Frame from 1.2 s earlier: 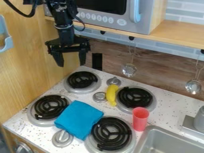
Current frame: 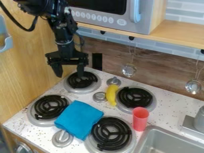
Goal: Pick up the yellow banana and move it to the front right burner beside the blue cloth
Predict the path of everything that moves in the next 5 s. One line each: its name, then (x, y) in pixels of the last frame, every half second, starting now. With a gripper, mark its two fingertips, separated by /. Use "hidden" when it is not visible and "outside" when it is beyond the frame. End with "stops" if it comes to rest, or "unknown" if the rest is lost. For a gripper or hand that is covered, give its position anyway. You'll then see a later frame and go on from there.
yellow banana: (111, 95) (111, 95) (111, 95) (110, 93) (107, 89) (108, 89) (108, 90) (109, 90) (105, 96) (101, 103) (99, 111)
black robot gripper: (60, 77)/(80, 76) (62, 77)/(82, 78) (64, 78)/(83, 81) (77, 83)/(95, 87) (97, 91)/(113, 95) (97, 91)/(113, 94) (99, 91)/(113, 94) (102, 91)/(113, 94) (99, 97)/(111, 99) (95, 104)/(108, 107) (93, 112)/(106, 115)

